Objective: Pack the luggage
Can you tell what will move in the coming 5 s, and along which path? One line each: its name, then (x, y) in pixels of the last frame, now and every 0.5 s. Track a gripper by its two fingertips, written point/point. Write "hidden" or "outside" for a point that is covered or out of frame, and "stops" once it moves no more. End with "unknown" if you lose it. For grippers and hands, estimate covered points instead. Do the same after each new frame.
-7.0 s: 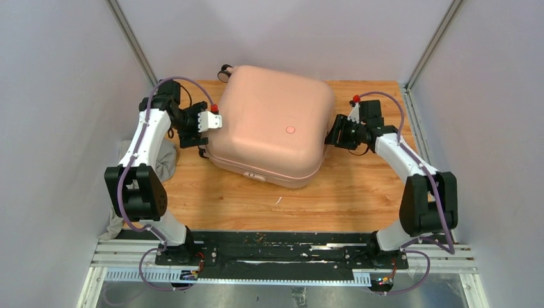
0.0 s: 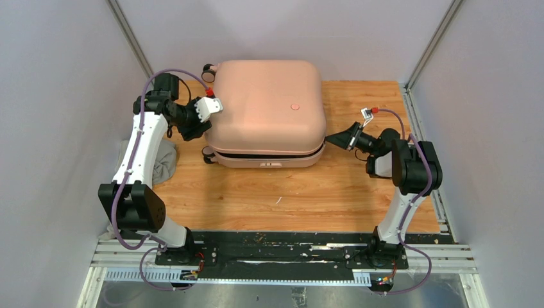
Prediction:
robot's right gripper: (325, 138)/(325, 138) (324, 142)/(331, 143) (336, 138)/(347, 143) (330, 143)/(338, 147) (323, 141)/(327, 143) (324, 140)/(324, 140) (325, 139)/(326, 139) (328, 140)/(328, 140) (318, 155)/(318, 155) (327, 152)/(330, 153) (324, 122)/(331, 126)

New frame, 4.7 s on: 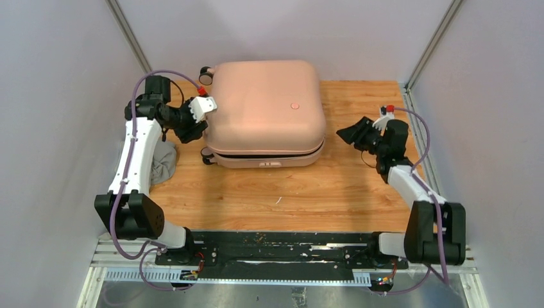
pink hard-shell suitcase: (266, 114) (260, 116) (253, 117) stops
robot's left gripper: (193, 124)/(199, 136) (189, 132)/(195, 144) (182, 135)/(189, 147) (176, 130)/(182, 142) (179, 134)/(185, 145) stops
robot's right gripper: (338, 132)/(345, 135) (318, 121)/(326, 125) (309, 139)/(309, 139) (313, 158)/(318, 159) (311, 147)/(319, 147) (308, 137)/(310, 140) (307, 134)/(308, 135) (308, 134)/(308, 134) (310, 141)/(310, 141) (310, 155)/(310, 155) (306, 174)/(307, 174)

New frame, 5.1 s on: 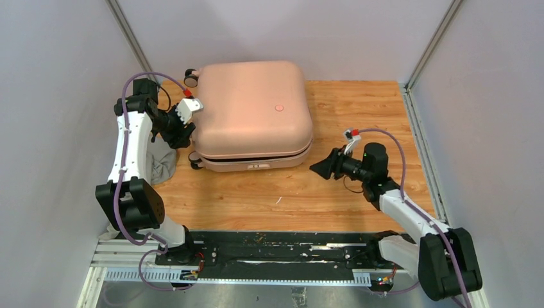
robot's right gripper: (311, 166)/(318, 164) (316, 146)/(323, 147) (310, 142)/(312, 143) (311, 140)/(312, 141) (311, 142)/(312, 143) (312, 144)/(314, 145) (312, 140)/(314, 140) (312, 141)/(315, 141) (312, 136)/(312, 137) (313, 138)/(313, 138) (320, 139)/(321, 139)

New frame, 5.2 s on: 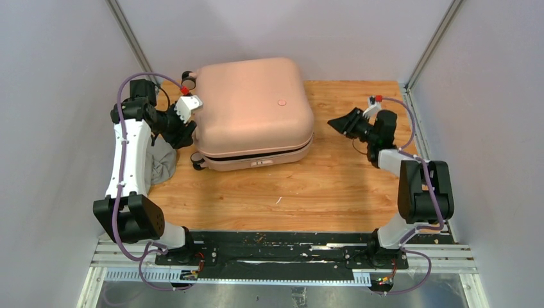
robot's right gripper: (328, 122)/(332, 124) (308, 123)/(315, 125) (312, 123)/(312, 123) (322, 162)/(322, 162) (320, 147)/(332, 147) (312, 145)/(316, 145) (311, 144)/(313, 142) (311, 147)/(311, 147) (310, 148)/(311, 148) (312, 148)/(312, 148) (311, 153)/(311, 153)

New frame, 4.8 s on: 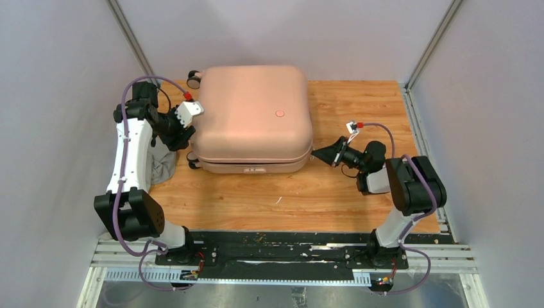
robot's left gripper: (180, 134)/(187, 146) (178, 134)/(185, 146) (188, 141)/(195, 151) (189, 140)/(197, 150) (189, 138)/(196, 149) stops
robot's right gripper: (312, 152)/(312, 152) (311, 159)/(311, 159) (297, 177)/(297, 176) (320, 157)/(331, 152) (320, 148)/(329, 145) (320, 140)/(322, 138) (316, 140)/(318, 139) (317, 141)/(317, 141) (317, 142)/(318, 141) (317, 144)/(319, 143) (316, 149)/(318, 148)

